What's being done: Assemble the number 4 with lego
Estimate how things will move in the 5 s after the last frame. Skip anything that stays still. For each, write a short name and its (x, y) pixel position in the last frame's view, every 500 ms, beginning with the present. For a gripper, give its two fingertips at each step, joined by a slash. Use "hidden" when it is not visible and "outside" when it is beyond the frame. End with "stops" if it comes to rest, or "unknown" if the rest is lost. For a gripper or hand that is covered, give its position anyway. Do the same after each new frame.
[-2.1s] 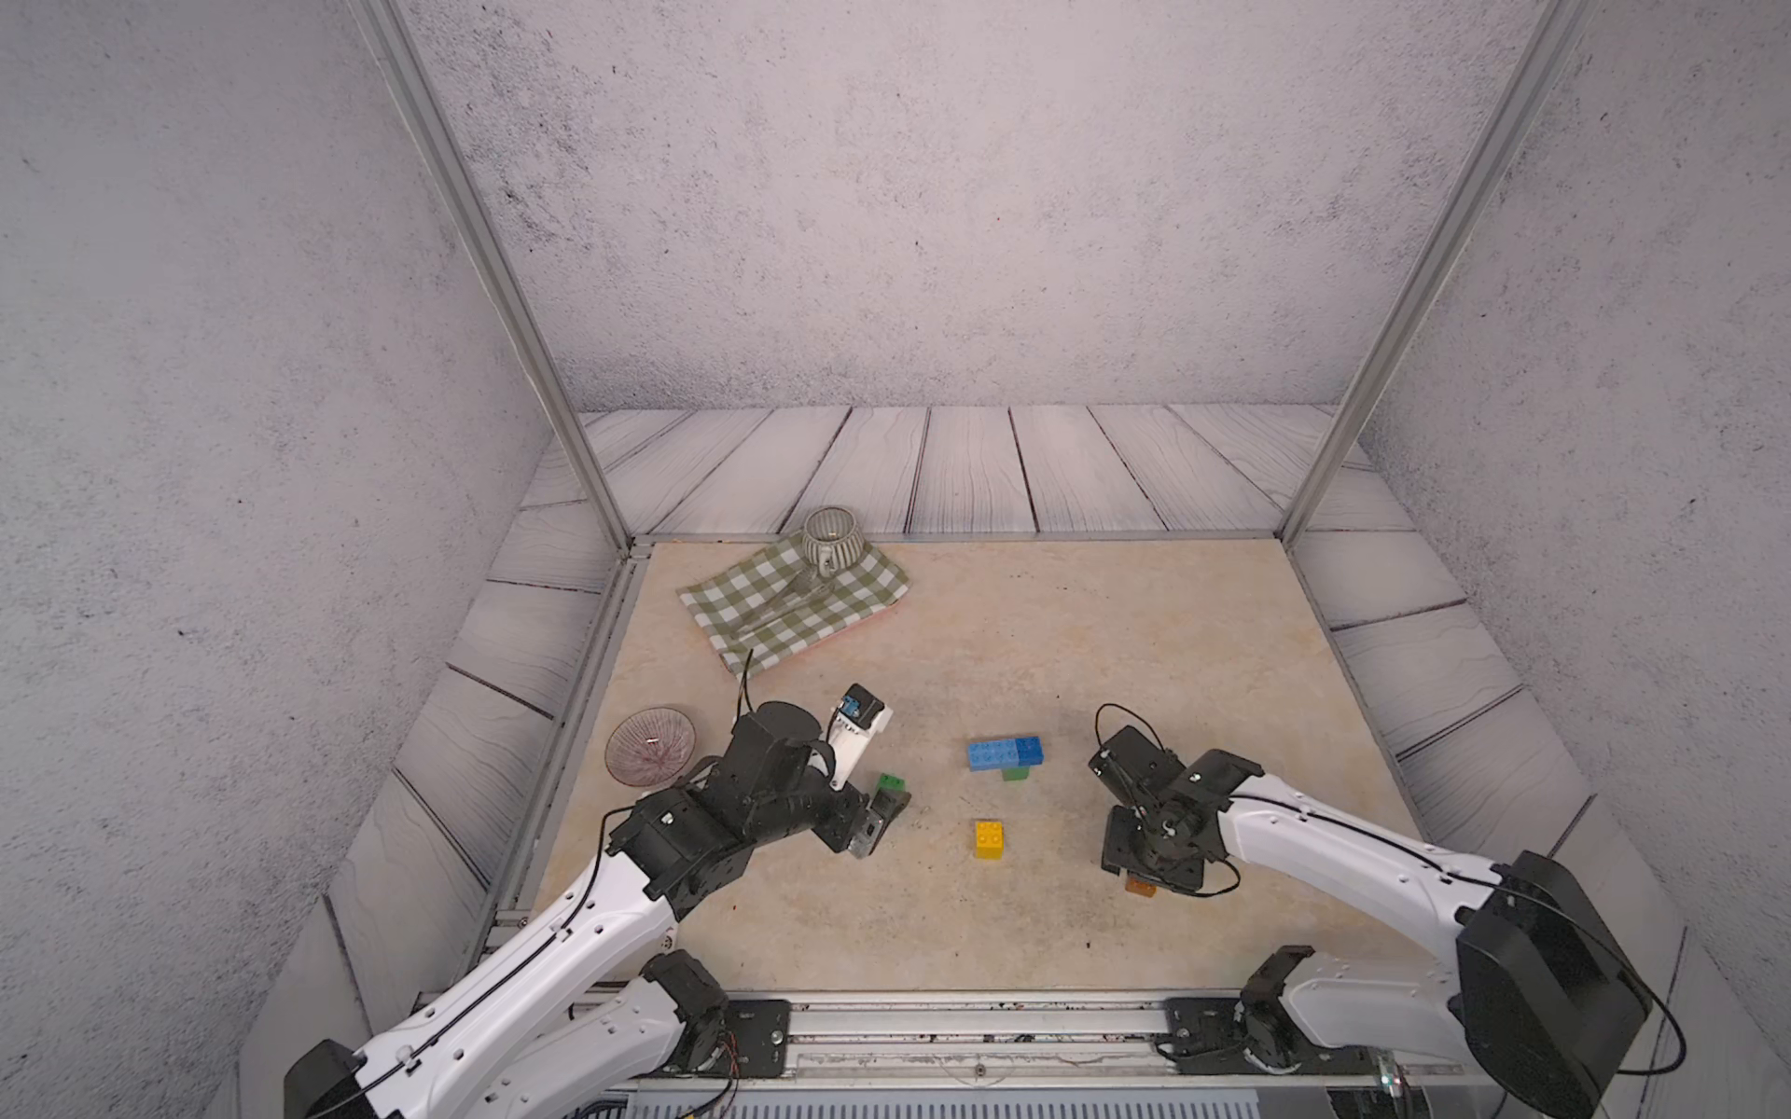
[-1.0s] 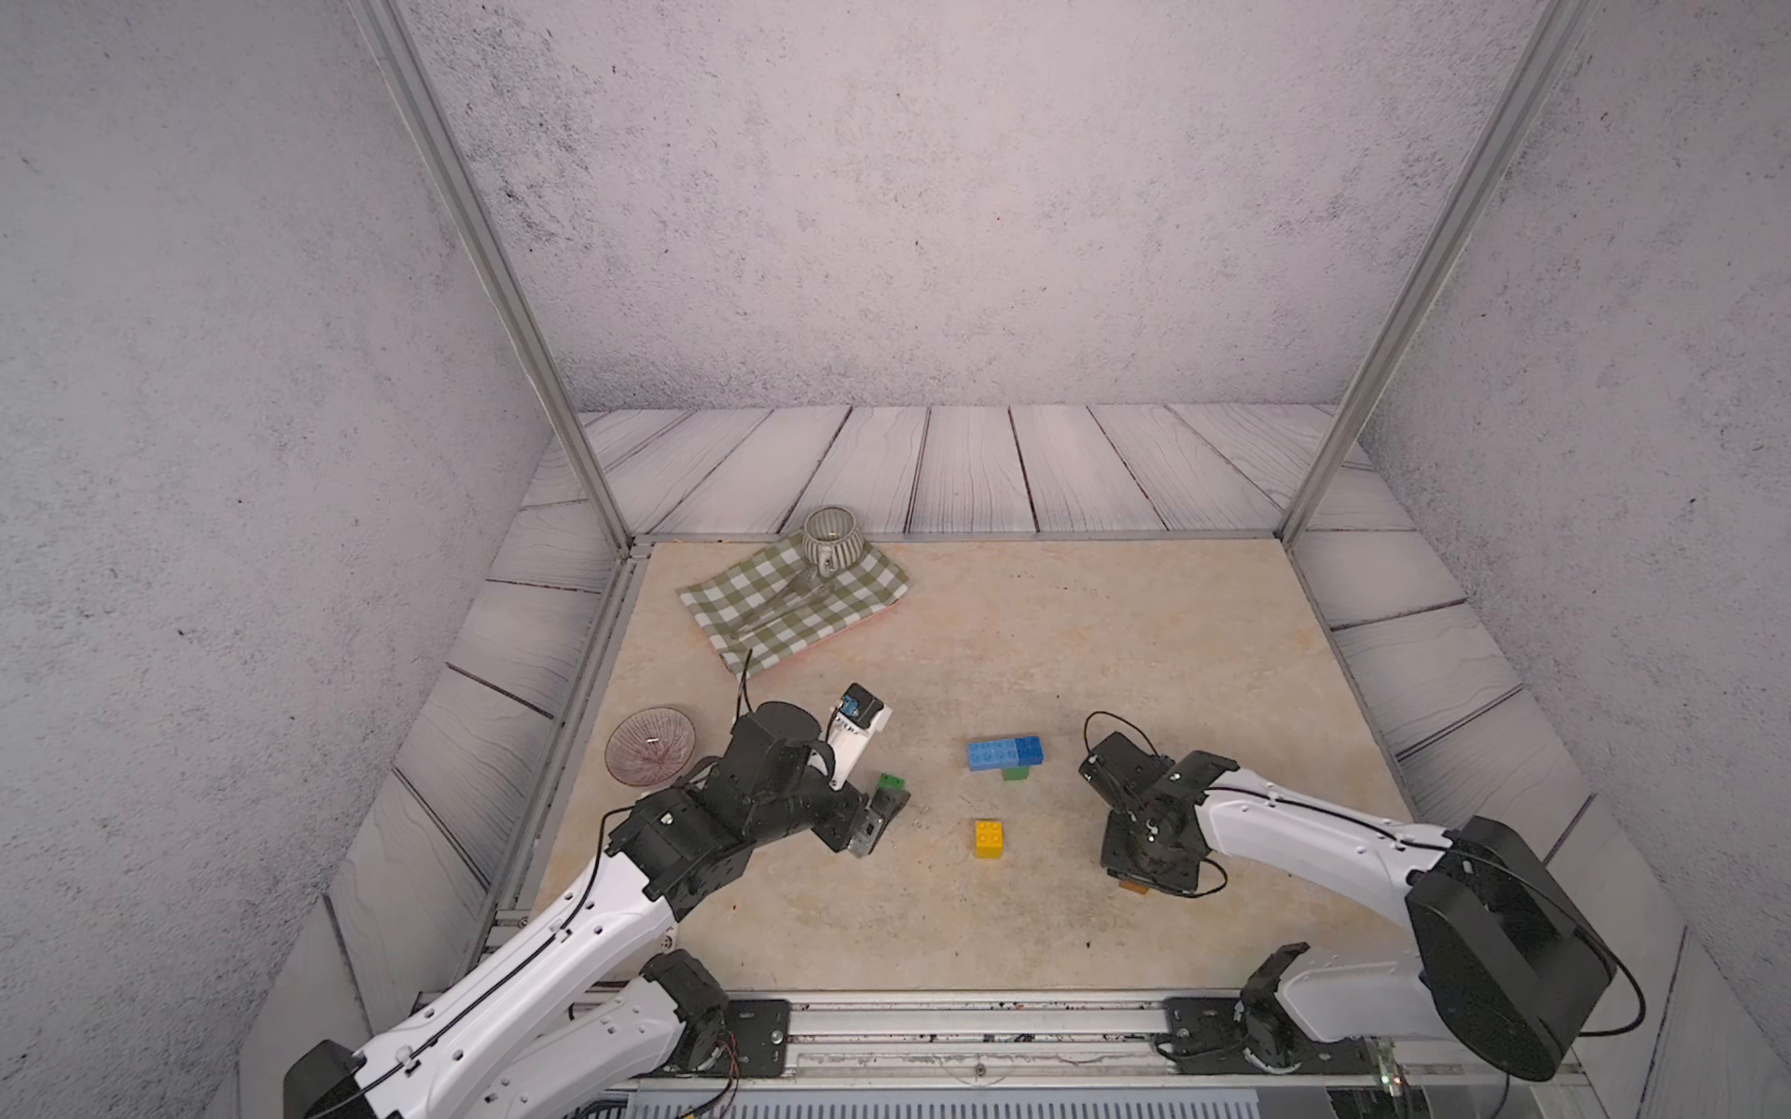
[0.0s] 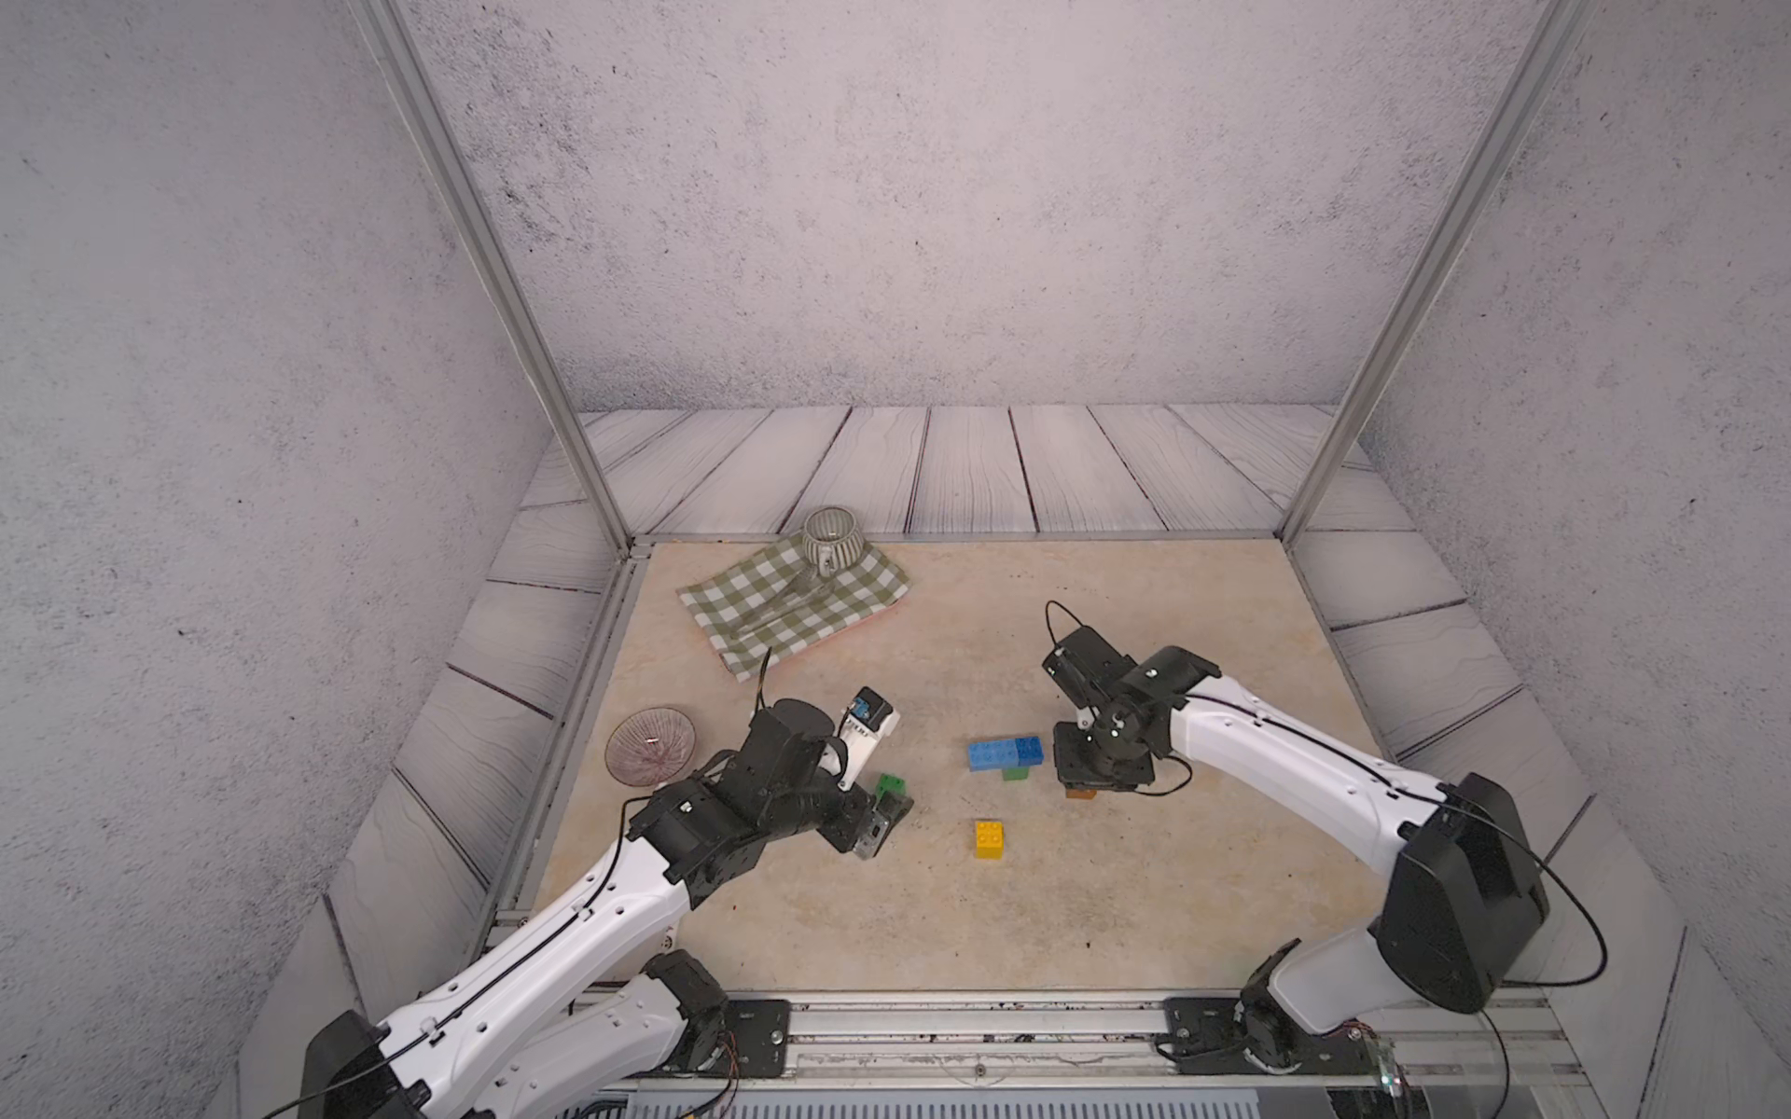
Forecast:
orange lego brick: (1080, 786) (1034, 749) (1022, 741) stops
robot's left gripper: (856, 759)/(909, 804) (846, 751)/(900, 784) (846, 747)/(900, 776) stops
robot's right gripper: (1066, 780)/(1092, 781) (1012, 738)/(1035, 735) (1005, 740)/(1028, 737) stops

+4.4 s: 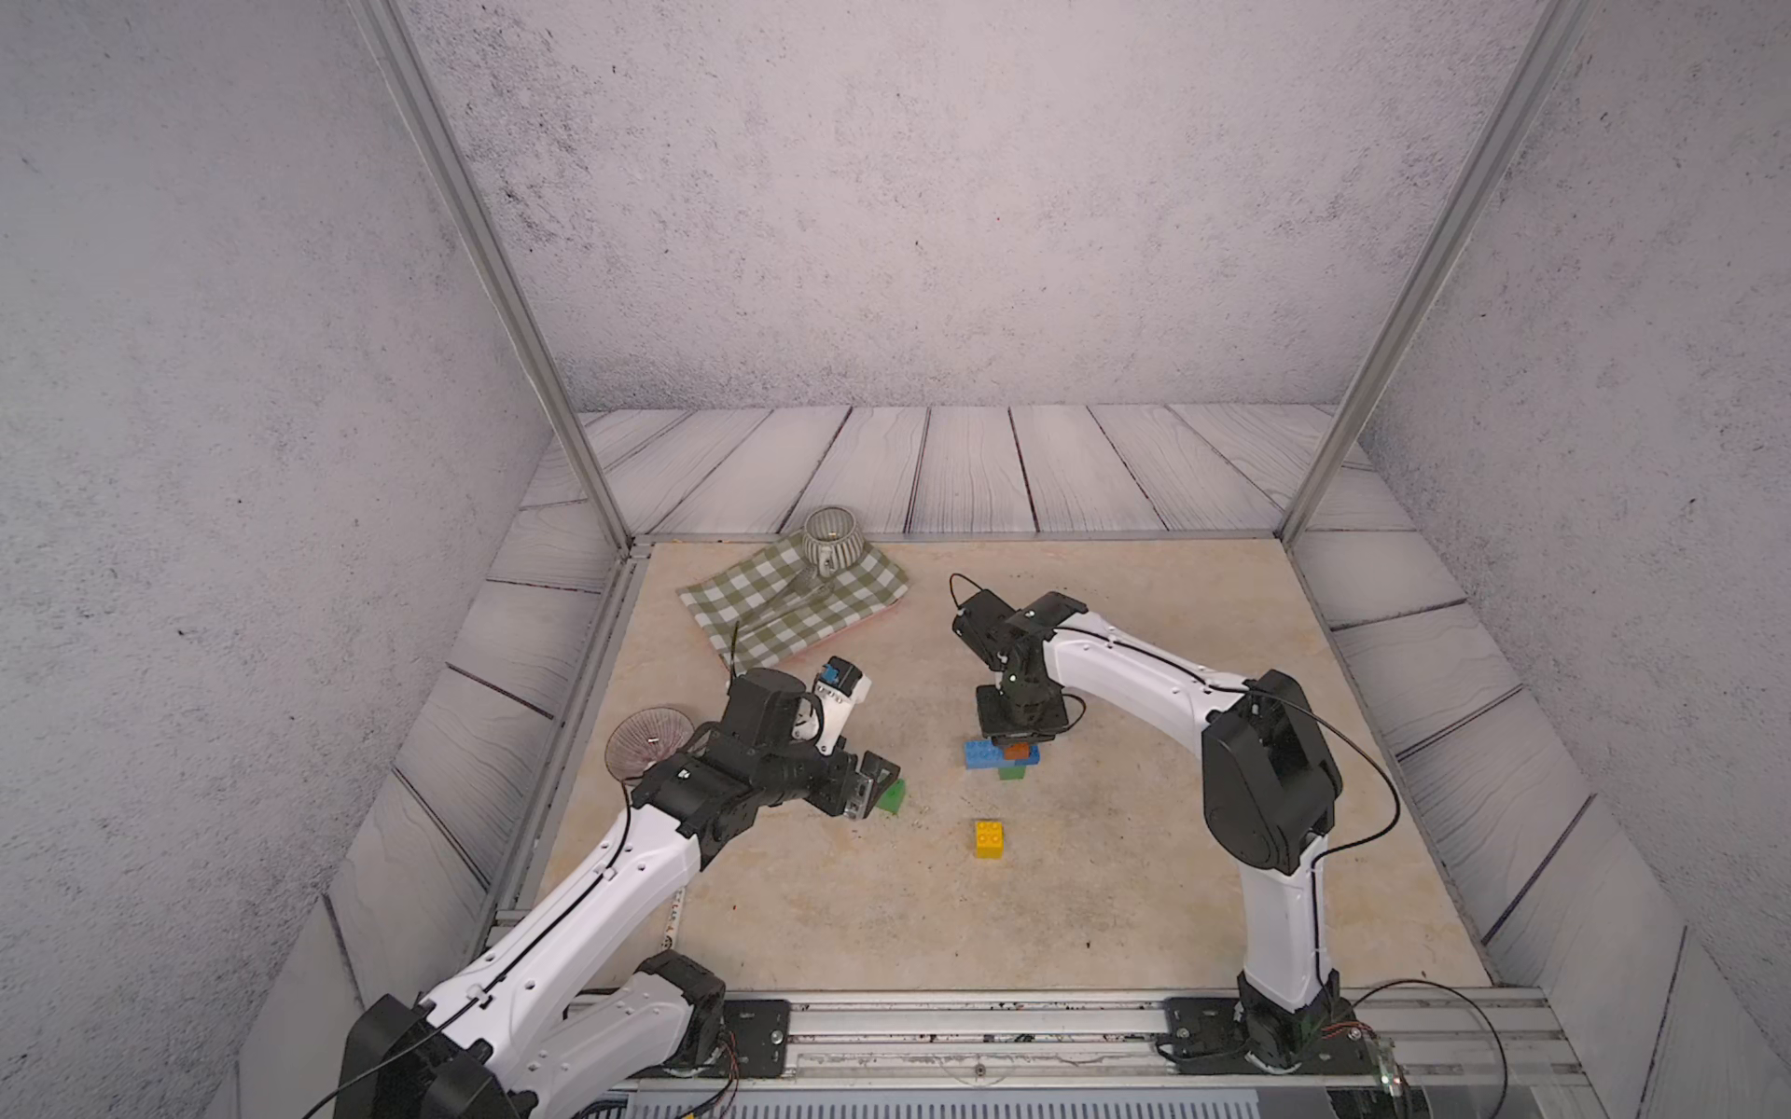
yellow lego brick: (988, 836) (988, 836) (988, 836) (988, 836) (988, 836) (987, 836) (986, 834) (990, 815) (1016, 755) (1021, 734) (1019, 730)
robot's right gripper: (999, 747)/(1023, 745) (999, 746)/(1023, 744) (996, 750)/(1029, 748) (995, 747)/(1033, 745) (993, 775)/(1045, 776) (965, 829)/(1011, 830) (972, 833)/(999, 833) (980, 819)/(1006, 818) (1002, 744)/(1028, 743) (1007, 724)/(1032, 722) (1004, 721)/(1029, 720)

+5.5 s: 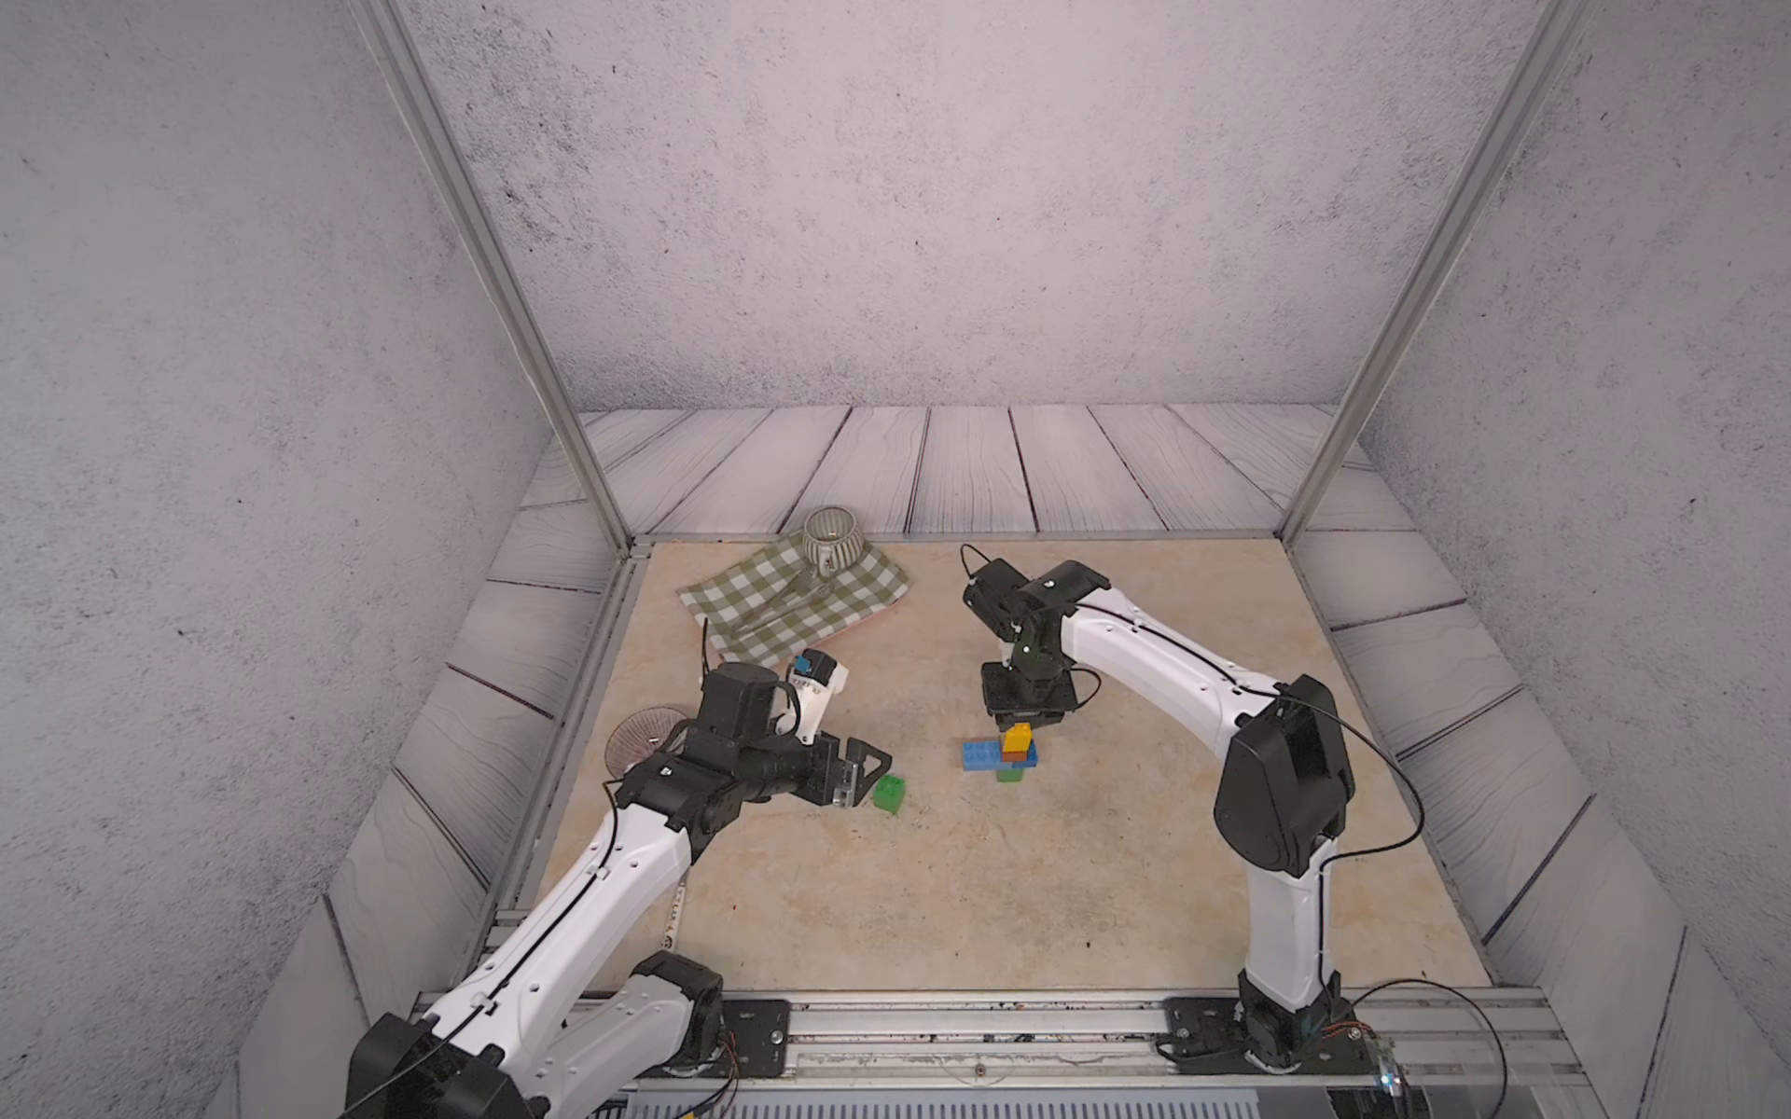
robot's left gripper: (838, 744)/(889, 761) (838, 744)/(888, 760) (837, 741)/(887, 758) (836, 739)/(886, 755) (837, 738)/(887, 754) (837, 737)/(887, 753) (836, 737)/(886, 753) (836, 736)/(886, 753) (839, 741)/(886, 756) (872, 776)/(913, 794) (882, 780)/(913, 796)
robot's right gripper: (1002, 727)/(1027, 726) (1000, 727)/(1025, 726) (1001, 728)/(1026, 727) (998, 731)/(1023, 729) (998, 737)/(1022, 734) (993, 734)/(1018, 734) (990, 757)/(1018, 756) (985, 748)/(1022, 747) (990, 740)/(1040, 736) (1018, 768)/(1075, 767) (1046, 768)/(1105, 776)

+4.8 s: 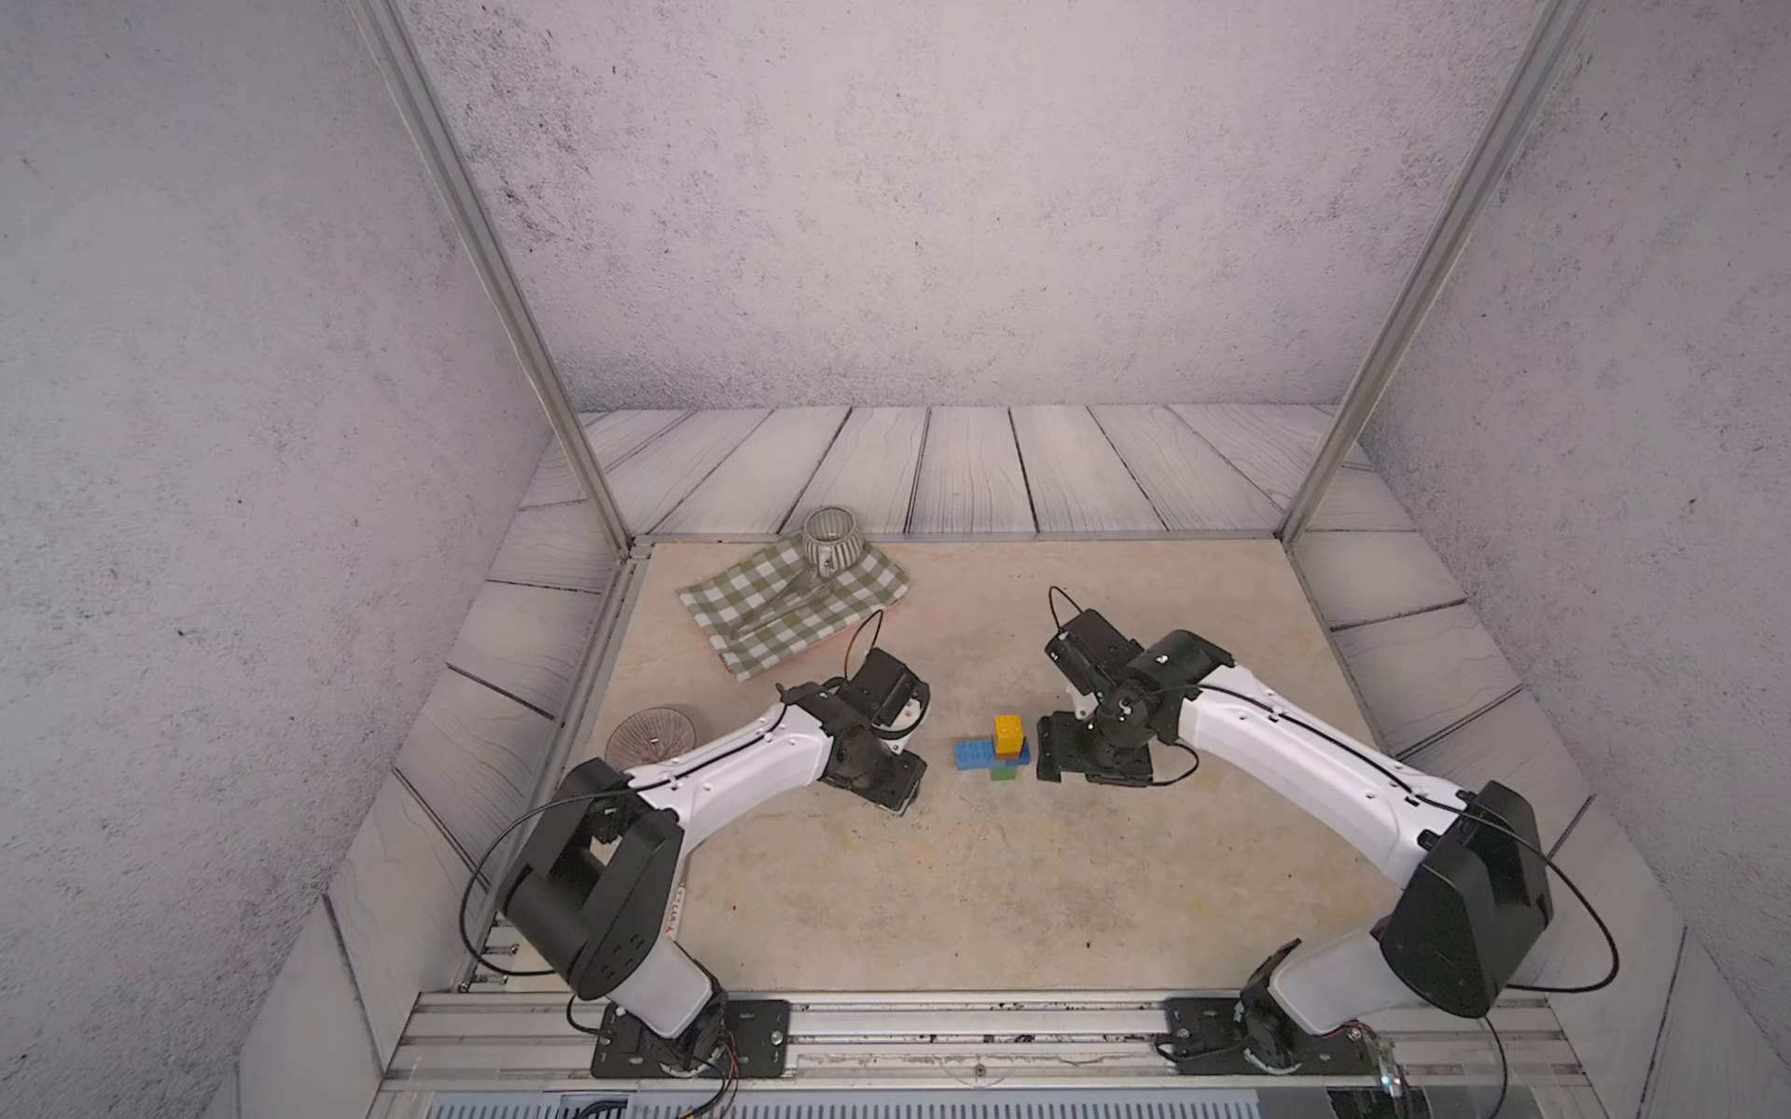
green lego brick: hidden (890, 792) (890, 792) (894, 794) (897, 794) (922, 763) (953, 743) (964, 744) stops
robot's left gripper: (881, 779)/(915, 797) (879, 777)/(907, 792) (881, 780)/(905, 793) (886, 781)/(909, 793) (888, 784)/(909, 795) (911, 749)/(935, 754) (943, 726)/(968, 725) stops
robot's right gripper: (1039, 774)/(1098, 779) (1051, 767)/(1110, 776) (1051, 764)/(1110, 774) (1054, 761)/(1113, 772) (1058, 760)/(1117, 772) (1049, 742)/(1118, 757) (1025, 725)/(1089, 735) (1014, 713)/(1054, 718) (1011, 718)/(1044, 723) stops

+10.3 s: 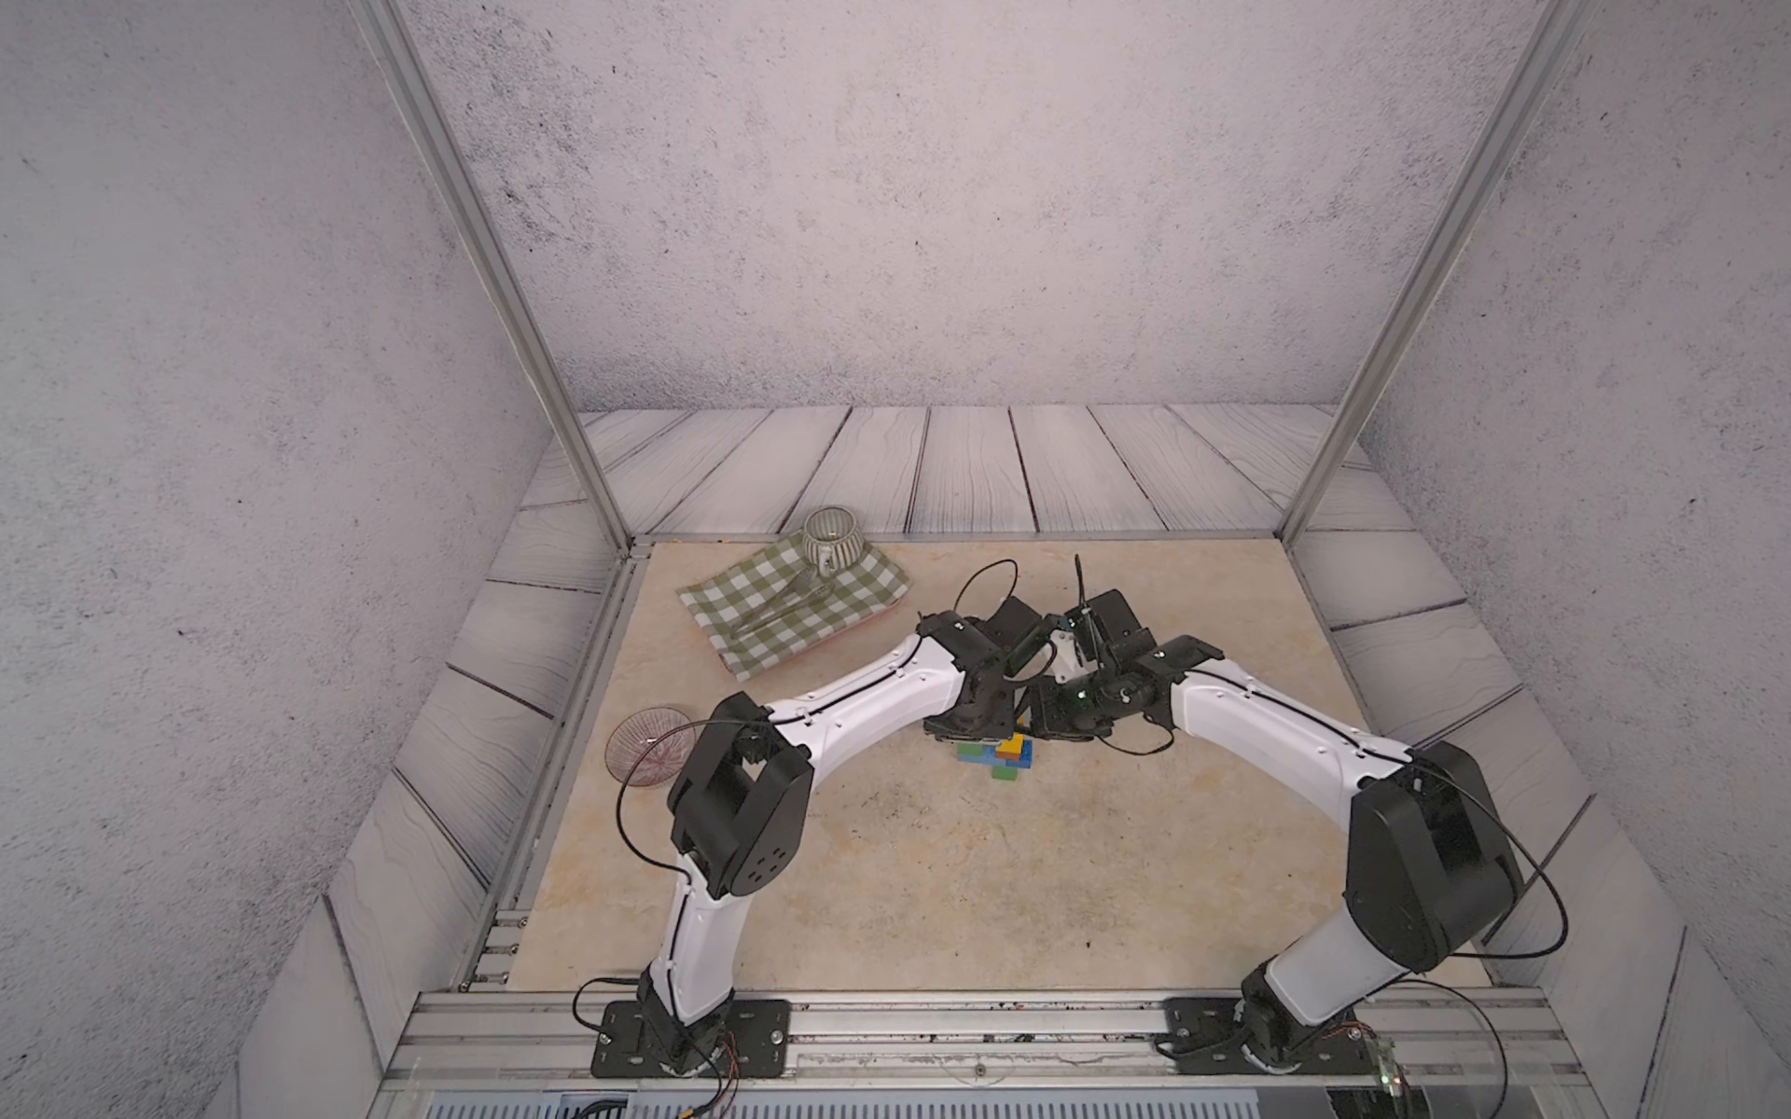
orange lego brick: (1010, 750) (1010, 750) (1010, 750) (1010, 750) (1011, 750) (1013, 752) (1013, 753) (989, 756) (956, 760) stops
yellow lego brick: (1013, 739) (1013, 739) (1013, 739) (1013, 739) (1013, 739) (1013, 739) (1013, 739) (983, 745) (948, 751) stops
green lego brick: (971, 747) (969, 747) (968, 747) (969, 748) (972, 750) (973, 752) (974, 753) (954, 763) (926, 770) stops
blue and green lego assembly: (996, 755) (996, 755) (996, 755) (996, 755) (997, 757) (999, 760) (999, 761) (989, 764) (964, 770) (954, 780) (951, 792)
robot's left gripper: (961, 733)/(986, 735) (962, 732)/(987, 735) (963, 732)/(987, 734) (961, 735)/(994, 737) (949, 714)/(998, 717) (922, 718)/(978, 721) (909, 717)/(966, 718) (903, 720)/(961, 720) (862, 740)/(922, 739) (822, 760)/(883, 756) (822, 756)/(883, 752)
robot's right gripper: (1011, 728)/(1032, 730) (1011, 728)/(1032, 730) (1012, 729)/(1033, 731) (1013, 730)/(1033, 732) (1013, 730)/(1034, 732) (1017, 732)/(1041, 734) (1016, 730)/(1043, 733) (1005, 713)/(1034, 717) (988, 751)/(1027, 739) (962, 772)/(994, 730) (949, 786)/(972, 744)

